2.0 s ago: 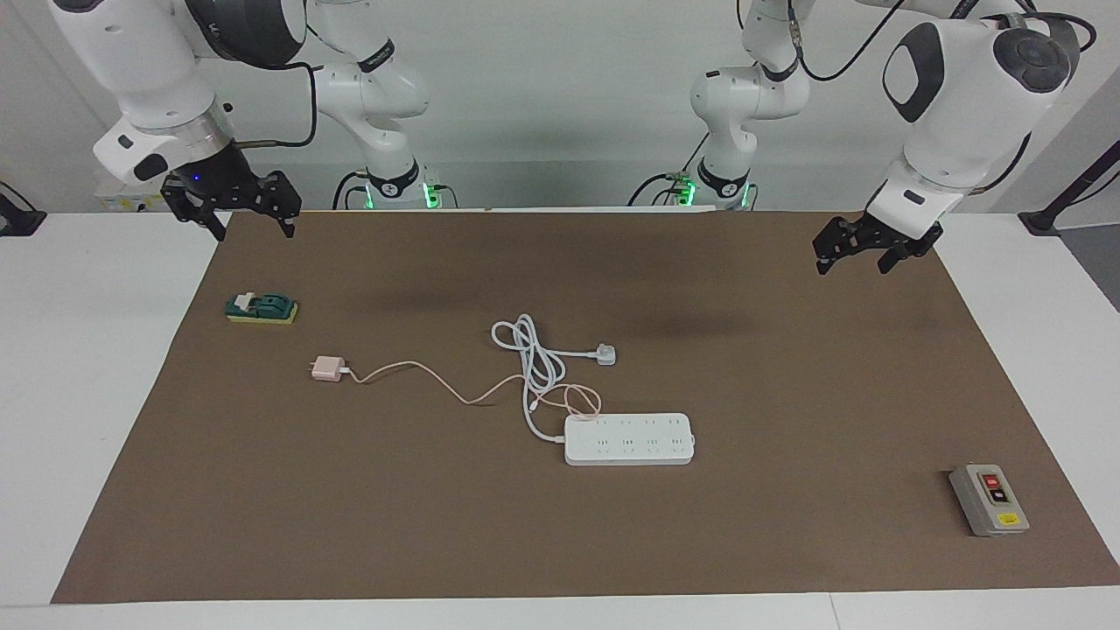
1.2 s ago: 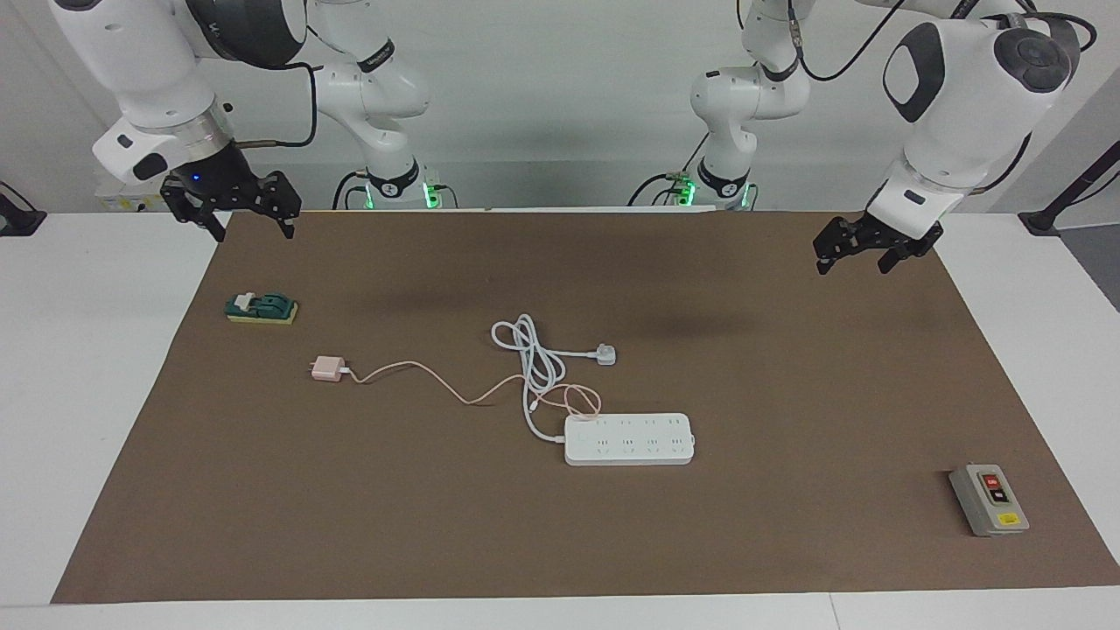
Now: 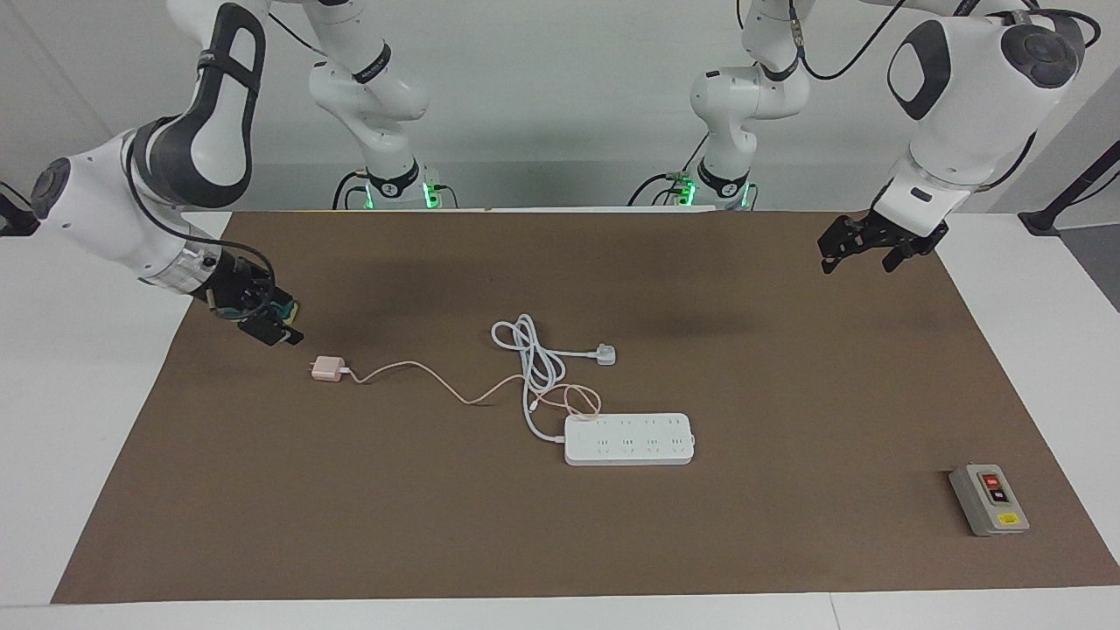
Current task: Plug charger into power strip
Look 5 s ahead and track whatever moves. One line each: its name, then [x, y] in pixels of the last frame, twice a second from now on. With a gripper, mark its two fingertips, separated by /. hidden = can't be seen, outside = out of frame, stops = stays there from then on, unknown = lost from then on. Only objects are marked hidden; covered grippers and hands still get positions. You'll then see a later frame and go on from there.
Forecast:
pink charger with cable: [327, 367] [327, 367] [327, 367] [327, 367] [327, 367] [329, 367] [340, 367] [388, 357] [474, 336] [544, 325] [576, 333]
robot's left gripper: [829, 268]/[885, 266] [829, 268]/[885, 266] [828, 268]/[885, 266] [797, 264]/[845, 269] [780, 284]/[811, 297] [762, 299]/[783, 316] [746, 308]/[759, 330] [725, 322]/[727, 353] [670, 322]/[673, 358] [661, 334]/[658, 368] [633, 315]/[628, 349]
robot's right gripper: [288, 303]/[299, 339] [310, 334]/[303, 376] [327, 344]/[322, 386] [327, 344]/[322, 386] [328, 344]/[323, 385] [329, 351]/[324, 389] [345, 362]/[344, 382] [384, 351]/[385, 374] [470, 329]/[474, 352] [556, 313]/[562, 336] [598, 331]/[602, 355]

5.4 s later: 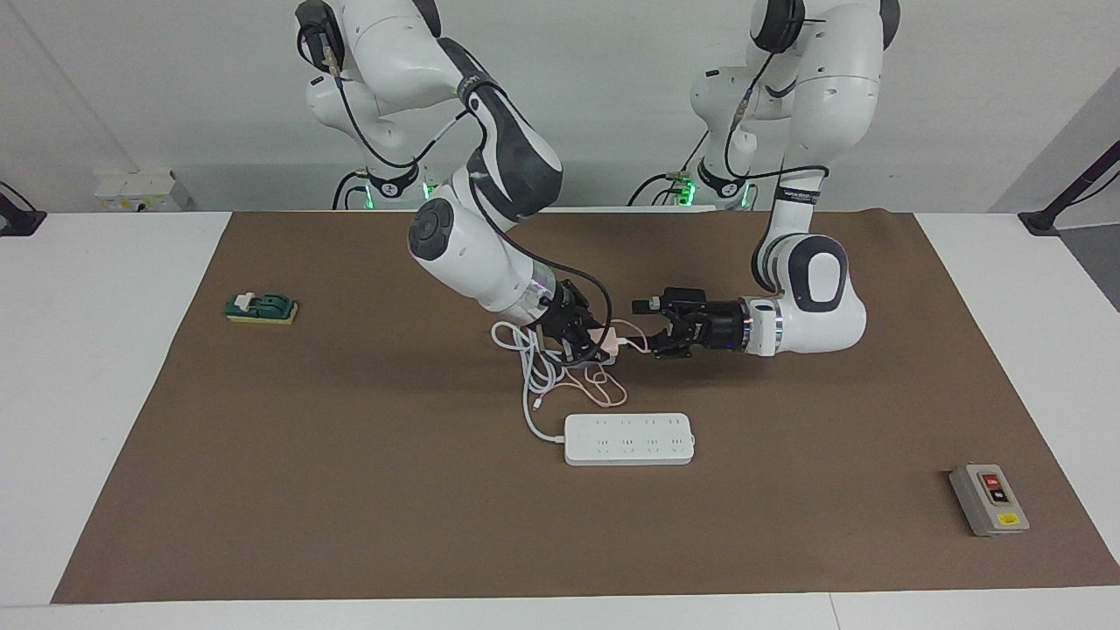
pink charger with cable: [602, 340] [605, 341] [608, 342] [611, 343] [611, 343] [613, 343] [613, 343] [615, 343] [637, 345] [667, 348] [698, 355]
robot's left gripper: [635, 311]/[631, 344] [612, 319]/[610, 350] [613, 324]/[611, 355] [612, 326]/[610, 356] [607, 331]/[606, 353] [605, 337]/[605, 348] [605, 336]/[605, 348] [607, 334]/[607, 346] [623, 336]/[625, 349] [664, 343]/[672, 358] [687, 343]/[698, 359]
robot's right gripper: [599, 334]/[603, 358] [599, 334]/[604, 358] [602, 332]/[607, 356] [602, 332]/[607, 356] [602, 332]/[607, 356] [605, 331]/[609, 355] [605, 330]/[610, 355] [598, 318]/[605, 367] [535, 341]/[531, 394] [440, 332]/[442, 383] [329, 321]/[360, 351]

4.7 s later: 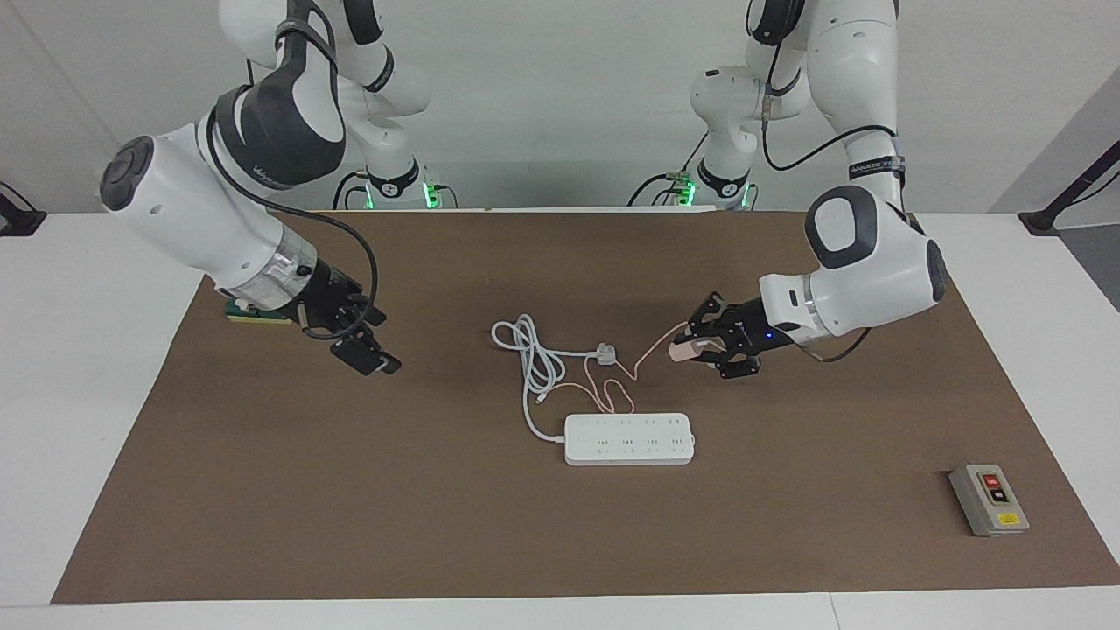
pink charger with cable: [684, 350] [712, 362] [708, 394] [687, 401] [681, 402] [682, 408] stops
robot's left gripper: [679, 342]/[689, 357] [707, 357]/[718, 375] [705, 396]/[714, 413] [686, 398]/[692, 414] [679, 398]/[684, 414] [684, 406]/[687, 422] [680, 413]/[683, 429] stops
robot's right gripper: [382, 324]/[396, 367] [280, 318]/[327, 335] [216, 267]/[282, 268] [225, 208]/[289, 207] [226, 214]/[290, 217] [223, 215]/[288, 218] [227, 214]/[291, 216] stops

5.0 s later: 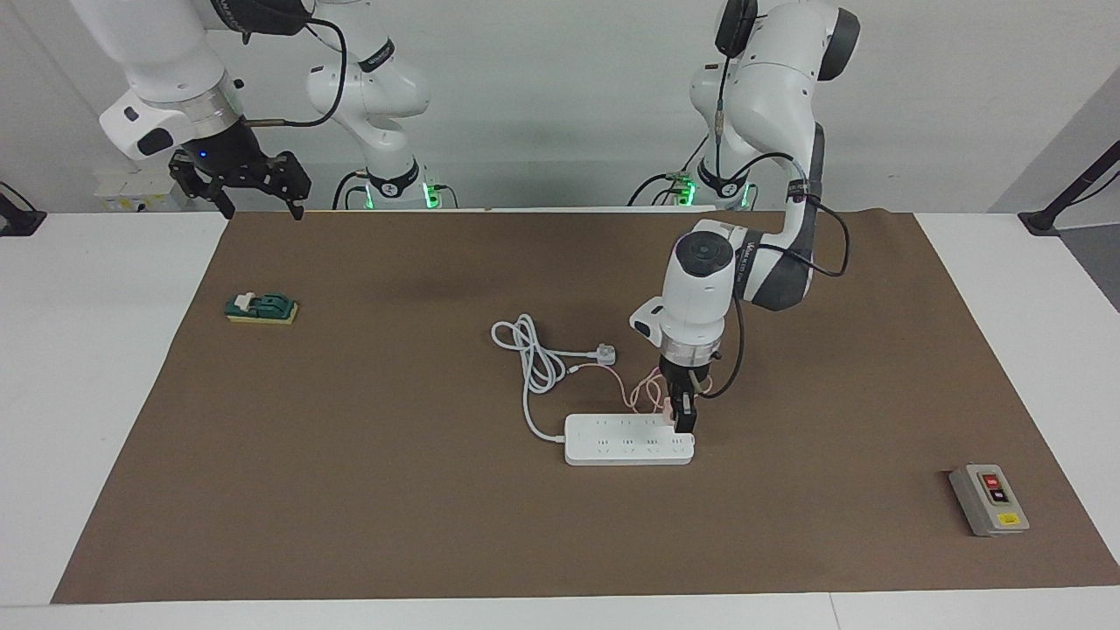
robot's left gripper: [674, 407]/[677, 422] [674, 407]/[678, 422] [674, 408]/[679, 424] [674, 409]/[678, 426] [674, 409]/[678, 427] [675, 411]/[677, 428] [675, 411]/[677, 428] [668, 392]/[674, 435] [673, 329]/[695, 377] [749, 237]/[794, 279] [814, 201]/[873, 221]

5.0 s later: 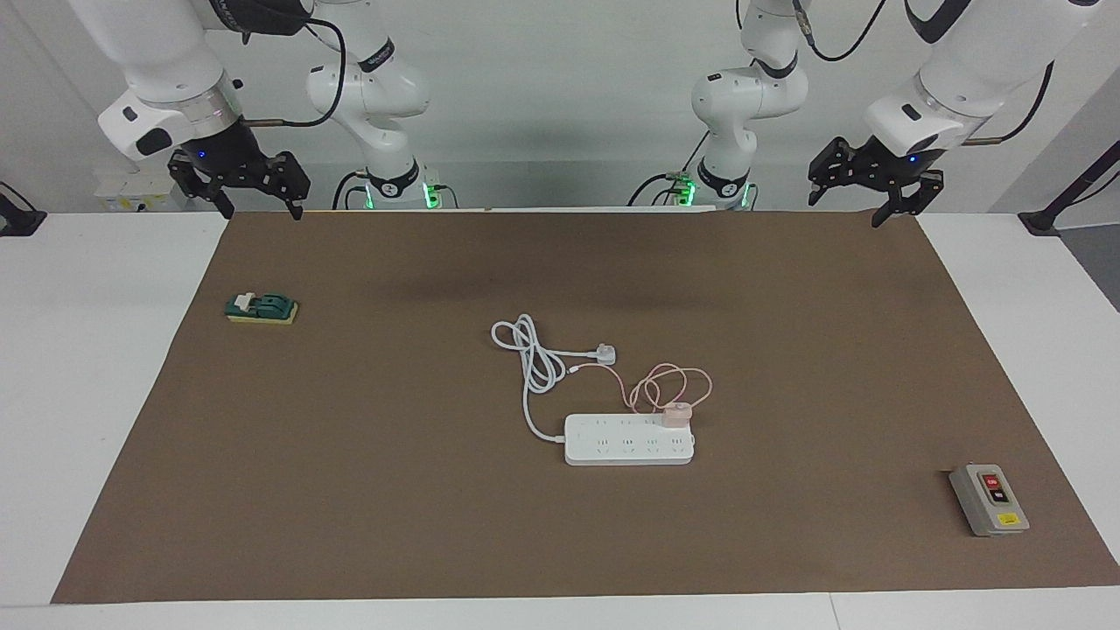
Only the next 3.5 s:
robot's left gripper: [815, 201]/[873, 220] [837, 206]/[898, 210] [836, 204]/[897, 207] [846, 224]/[903, 225] [842, 230]/[898, 228] [849, 239]/[905, 237] [830, 253]/[886, 252] [824, 256]/[880, 255]

